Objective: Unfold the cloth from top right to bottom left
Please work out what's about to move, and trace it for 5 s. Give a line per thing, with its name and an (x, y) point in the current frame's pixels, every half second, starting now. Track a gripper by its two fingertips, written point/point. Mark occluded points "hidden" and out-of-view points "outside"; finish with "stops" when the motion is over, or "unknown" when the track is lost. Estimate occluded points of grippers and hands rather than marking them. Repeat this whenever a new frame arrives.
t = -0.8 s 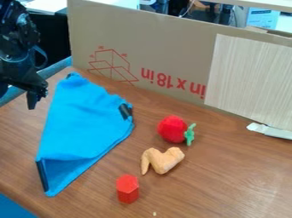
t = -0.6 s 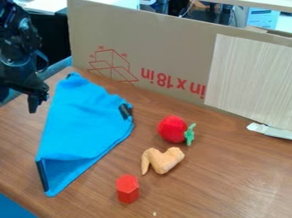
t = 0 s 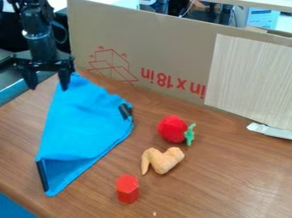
blue cloth: (81, 128) (81, 128) (81, 128) (81, 128) (81, 128) (81, 128) (81, 128) (81, 128) (77, 129) (73, 131) (70, 130)
black robot gripper: (33, 90)/(65, 91) (53, 94)/(83, 86) (77, 105)/(107, 97) (100, 112)/(129, 106) (108, 110)/(136, 104) (110, 111)/(137, 105) (111, 115)/(134, 110) (120, 118)/(128, 115) (117, 114)/(122, 112) (98, 103)/(103, 101) (63, 101)/(68, 99)

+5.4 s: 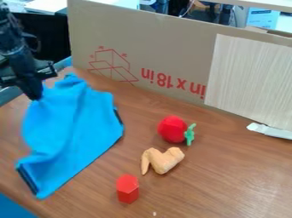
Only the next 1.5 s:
blue cloth: (68, 130) (53, 132) (49, 132) (47, 132)
black robot gripper: (34, 101)/(39, 99) (8, 104)/(13, 103) outside outside

